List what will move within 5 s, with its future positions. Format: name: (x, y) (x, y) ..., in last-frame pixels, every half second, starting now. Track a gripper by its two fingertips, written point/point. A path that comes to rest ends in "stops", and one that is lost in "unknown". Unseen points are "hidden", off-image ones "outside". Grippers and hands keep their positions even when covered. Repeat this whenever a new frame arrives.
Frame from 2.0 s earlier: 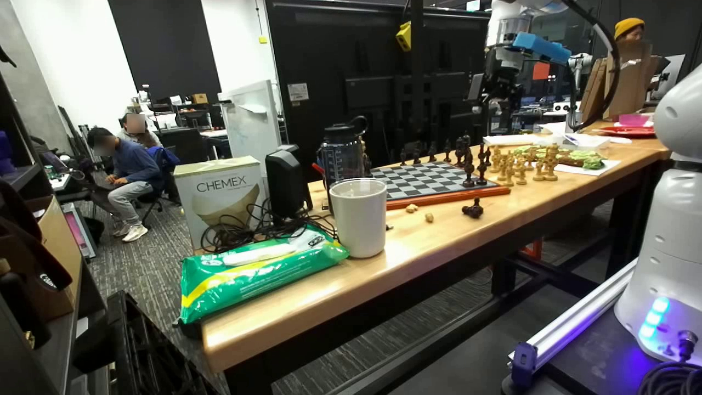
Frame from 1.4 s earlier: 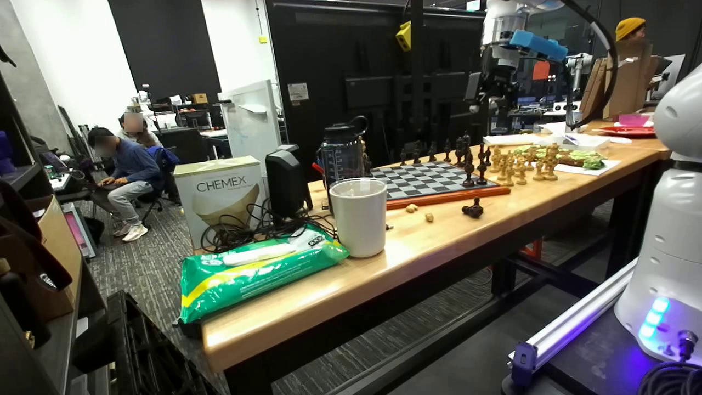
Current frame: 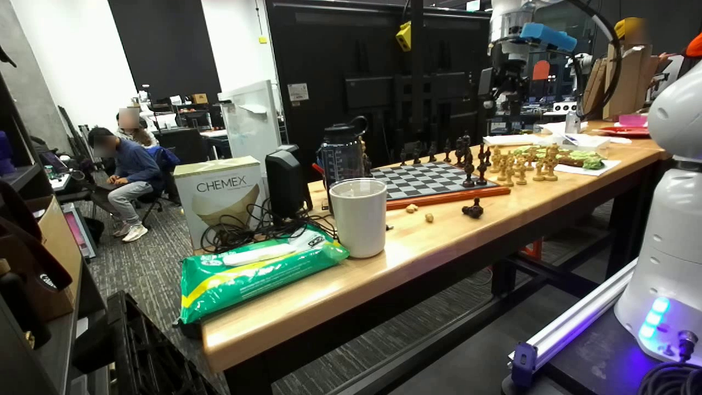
robot gripper: (491, 117)/(522, 120) (490, 116)/(521, 119) (488, 117)/(519, 120) (479, 118)/(510, 120) (455, 118)/(488, 120) (430, 119)/(465, 121) (415, 119)/(451, 121) (387, 125)/(420, 129) (363, 128)/(394, 135) (358, 128)/(392, 134) (365, 109)/(402, 112)

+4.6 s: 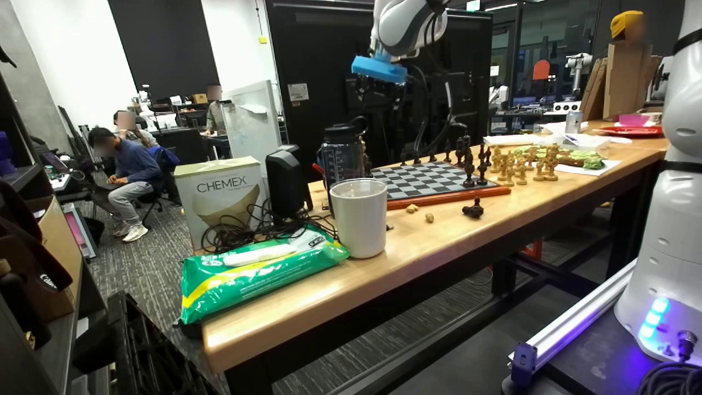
robot gripper: (358, 128)/(392, 134) (367, 104)/(405, 107) (378, 92)/(417, 92) (390, 86)/(428, 83) (402, 80)/(440, 77) (412, 74)/(450, 70) (415, 71)/(453, 68) (415, 71)/(453, 68) (415, 71)/(453, 68) (419, 76)/(454, 72) (431, 72)/(464, 68)

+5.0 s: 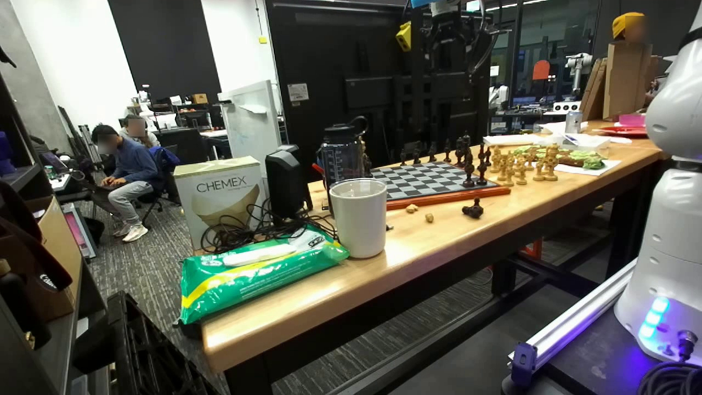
robot gripper: (431, 72)/(464, 68) (444, 72)/(475, 68) (455, 72)/(483, 68) (461, 78)/(487, 73) (464, 87)/(490, 82) (465, 97)/(490, 93) (464, 107)/(489, 102) (462, 116)/(487, 111) (460, 123)/(484, 118) stops

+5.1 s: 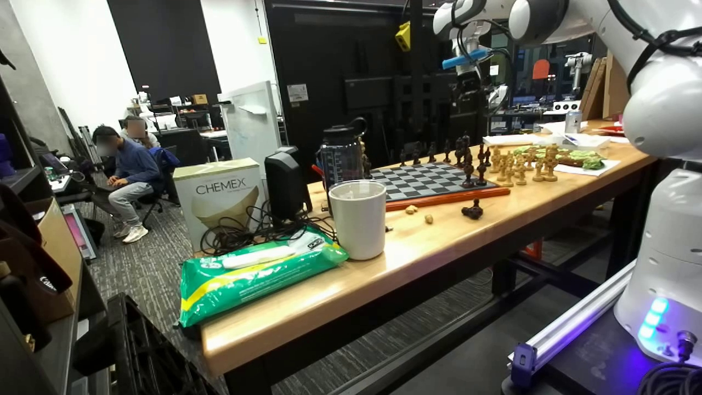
robot gripper: (457, 126)/(482, 122) (455, 132)/(479, 127) (456, 136)/(480, 132) (460, 138)/(484, 133) (462, 139)/(486, 134) (466, 140)/(489, 136) (466, 141)/(489, 137) (465, 142)/(488, 138) (463, 143)/(486, 138) stops

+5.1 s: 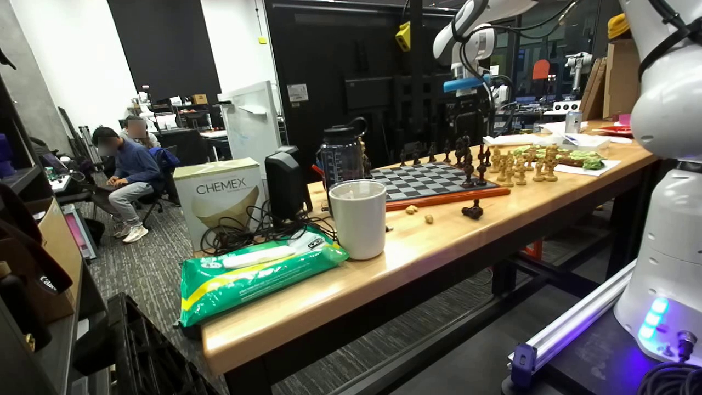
robot gripper: (457, 144)/(480, 140) (459, 145)/(478, 142) (464, 146)/(471, 144) (466, 146)/(469, 145) (463, 143)/(466, 142) (458, 140)/(471, 137) (456, 140)/(477, 136) (456, 143)/(480, 138) (456, 145)/(479, 142) (462, 149)/(473, 146) (463, 147)/(471, 145)

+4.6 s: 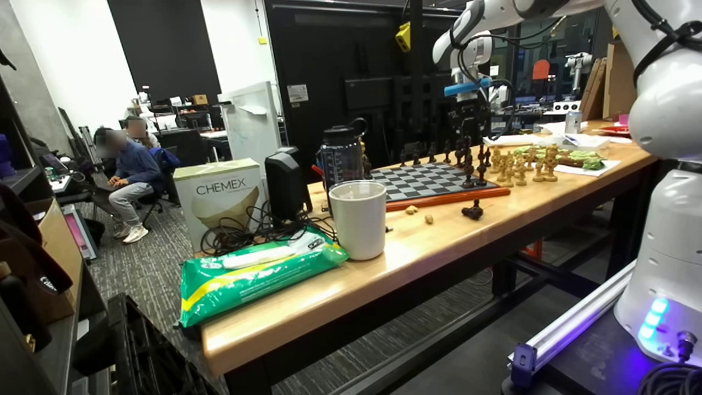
black chess piece: (465, 153) (465, 149) (466, 146) (469, 137) (472, 124) (464, 122) (454, 119) (454, 124) (450, 127) (450, 129) (461, 126)
robot gripper: (463, 149)/(472, 147) (463, 146)/(471, 144) (464, 143)/(470, 141) (466, 134)/(471, 133) (469, 121)/(474, 120) (461, 119)/(467, 118) (451, 116)/(457, 115) (451, 121)/(457, 119) (446, 123)/(453, 122) (447, 125)/(453, 124) (457, 122)/(463, 121)

